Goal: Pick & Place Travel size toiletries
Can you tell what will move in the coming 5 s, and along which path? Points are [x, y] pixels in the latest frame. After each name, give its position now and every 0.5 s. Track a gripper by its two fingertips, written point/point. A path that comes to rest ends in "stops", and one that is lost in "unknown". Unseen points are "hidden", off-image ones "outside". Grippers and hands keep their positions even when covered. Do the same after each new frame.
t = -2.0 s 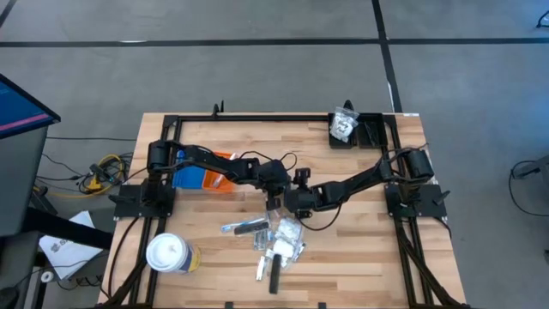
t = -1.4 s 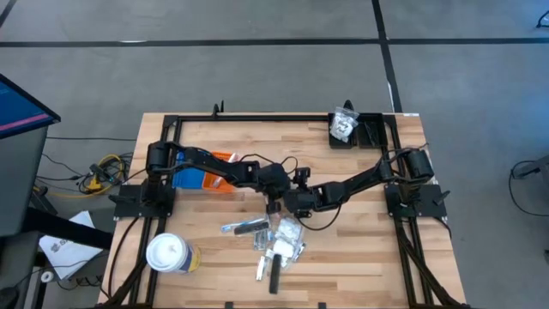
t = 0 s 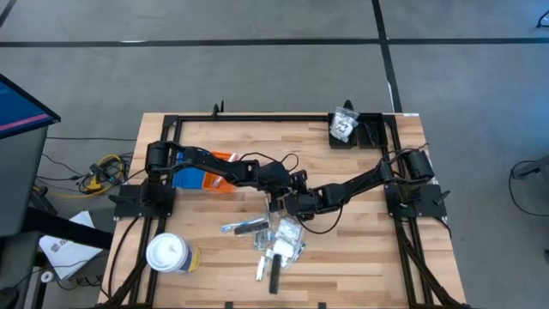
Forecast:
wrapped black comb: hidden hidden hidden [300, 175] hidden hidden hidden hidden [371, 134] stops
robot's left gripper: [288, 193]/[288, 193] [288, 193]/[288, 193] [287, 184]/[287, 184] [270, 167]/[270, 167] [261, 166]/[261, 167] [263, 171]/[263, 171] [263, 171]/[263, 171] [263, 171]/[263, 171] [265, 193]/[265, 193] [260, 207]/[260, 207] [254, 219]/[254, 219]
robot's right gripper: [292, 194]/[291, 186] [292, 191]/[292, 190] [292, 190]/[292, 190] [301, 181]/[301, 181] [342, 148]/[342, 148] [369, 130]/[369, 130] [369, 128]/[370, 128] [366, 122]/[376, 119] [332, 140]/[340, 131] [301, 188]/[304, 177] [291, 204]/[293, 196]

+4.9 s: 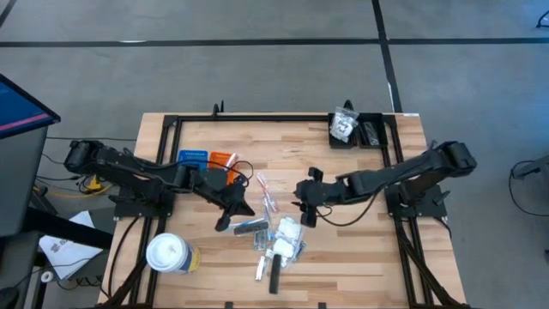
wrapped blue toothbrush: [243, 224] [243, 224] [243, 224] [243, 224] [244, 226] [243, 222] [237, 204] hidden hidden hidden hidden
robot's left gripper: [254, 215]/[254, 216] [253, 228]/[253, 228] [253, 226]/[254, 229] [252, 218]/[252, 226] [251, 218]/[252, 225] [251, 217]/[251, 218] [255, 208]/[255, 208] [231, 154]/[231, 154] [228, 159]/[229, 159] [226, 160]/[226, 160] [222, 161]/[227, 162]
robot's right gripper: [292, 202]/[293, 194] [290, 209]/[291, 203] [290, 214]/[290, 207] [289, 214]/[290, 207] [289, 214]/[290, 207] [291, 214]/[290, 207] [293, 210]/[293, 204] [297, 208]/[297, 201] stops

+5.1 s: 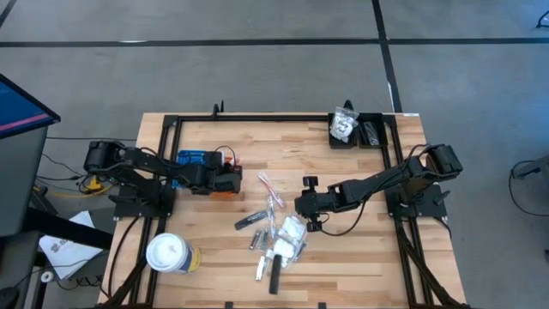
robot's left gripper: [221, 161]/[228, 162] [222, 157]/[225, 157] [225, 157]/[225, 157] [226, 159]/[226, 159] [225, 159]/[225, 159] [221, 160]/[221, 160] [246, 161]/[246, 161] [248, 168]/[248, 168] [243, 163]/[243, 163] [254, 162]/[254, 162] [244, 173]/[244, 173]
robot's right gripper: [297, 208]/[297, 201] [296, 208]/[296, 201] [295, 208]/[295, 201] [295, 207]/[295, 200] [295, 207]/[295, 200] [295, 207]/[295, 200] [294, 206]/[294, 199] [295, 206]/[294, 199] [295, 205]/[295, 199] [289, 203]/[289, 197] [281, 187]/[283, 181]

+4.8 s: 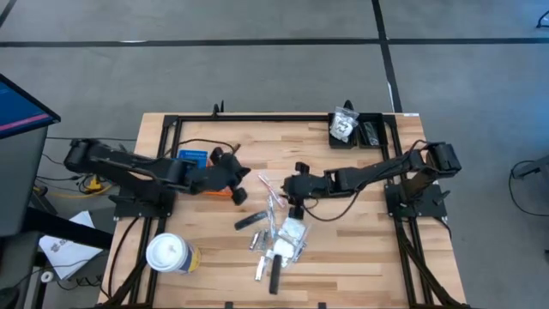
wrapped red toothbrush: [271, 190] [271, 190] [271, 190] [271, 187] [272, 185] [272, 184] [273, 184] [273, 184] [274, 181] [275, 179] [276, 192]
robot's left gripper: [251, 169]/[251, 169] [237, 176]/[237, 176] [238, 177]/[238, 177] [238, 179]/[238, 179] [238, 179]/[238, 179] [238, 179]/[238, 179] [238, 179]/[238, 179] [238, 179]/[238, 179] [240, 180]/[240, 180] [241, 188]/[241, 188] [248, 186]/[248, 198]
robot's right gripper: [280, 194]/[281, 187] [284, 186]/[286, 180] [275, 193]/[280, 181] [274, 194]/[278, 185] [270, 193]/[275, 184] [270, 186]/[276, 176] [270, 189]/[275, 180] [273, 185]/[274, 184] [267, 166]/[267, 165] [274, 183]/[274, 182] [262, 191]/[261, 190]

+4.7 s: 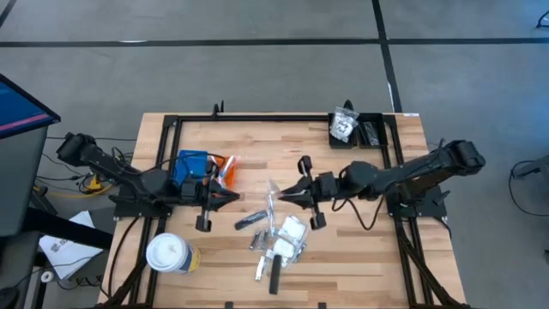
wrapped red toothbrush: [284, 194] [270, 191] [256, 188] [245, 186] [234, 168] [225, 173] stops
robot's left gripper: [240, 195]/[240, 196] [250, 179]/[251, 196] [250, 180]/[251, 194] [251, 187]/[251, 188] [246, 167]/[246, 167] [233, 164]/[233, 164] [226, 168]/[226, 168] [223, 171]/[224, 171] [219, 159]/[225, 165] [239, 175]/[239, 175] [255, 216]/[255, 216]
robot's right gripper: [277, 195]/[277, 194] [254, 190]/[254, 189] [249, 189]/[249, 188] [249, 190]/[249, 186] [273, 184]/[273, 165] [298, 158]/[305, 137] [299, 157]/[306, 137] [298, 156]/[306, 136] [298, 156]/[306, 136] [299, 164]/[305, 143] [301, 193]/[299, 169]

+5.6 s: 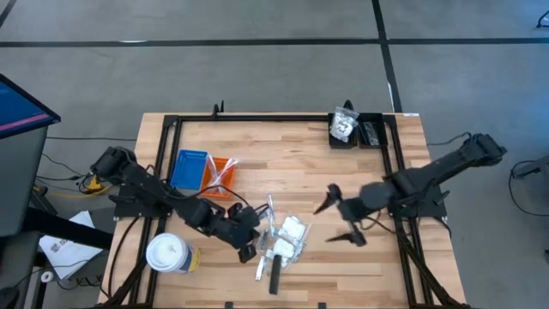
robot's left gripper: [260, 234]/[260, 234] [258, 228]/[258, 228] [253, 225]/[257, 229] [254, 232]/[260, 239] [252, 234]/[258, 241] [252, 235]/[253, 237] [234, 195]/[236, 196] [197, 162]/[199, 163] [192, 167]/[194, 167] [193, 169]/[198, 170] [196, 170]/[199, 171]
robot's right gripper: [326, 240]/[314, 214] [338, 241]/[325, 215] [336, 240]/[323, 214] [334, 237]/[322, 212] [334, 238]/[322, 212] [334, 238]/[322, 212] [334, 238]/[322, 212] [326, 237]/[315, 212] [326, 237]/[315, 212] [326, 237]/[315, 212] [320, 227]/[311, 201]

